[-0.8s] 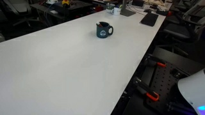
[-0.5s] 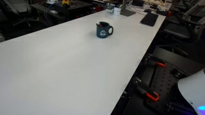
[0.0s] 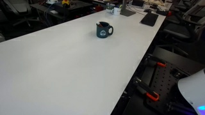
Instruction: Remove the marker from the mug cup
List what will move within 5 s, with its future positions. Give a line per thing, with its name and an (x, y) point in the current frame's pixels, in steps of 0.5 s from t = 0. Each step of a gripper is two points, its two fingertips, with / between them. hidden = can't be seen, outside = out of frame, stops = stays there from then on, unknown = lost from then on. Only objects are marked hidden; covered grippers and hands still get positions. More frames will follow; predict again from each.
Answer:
gripper: outside outside outside outside outside (114, 3)/(108, 7) (113, 3)/(108, 8) (104, 8)/(100, 13) (93, 13)/(89, 18) (96, 17)/(93, 20) (101, 17)/(98, 19)

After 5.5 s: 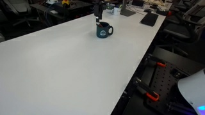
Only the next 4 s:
red and white marker: (102, 28) (103, 28) (103, 28) (103, 28) (103, 27) (103, 22) (96, 16) (89, 16) (83, 25)
gripper: (100, 19)/(98, 22) (100, 22)/(98, 25) (99, 22)/(98, 24) (98, 22)/(98, 23) (99, 22)/(98, 23) (99, 16)/(98, 17) (92, 7)/(92, 7) (82, 9)/(81, 9) (75, 20)/(74, 20)

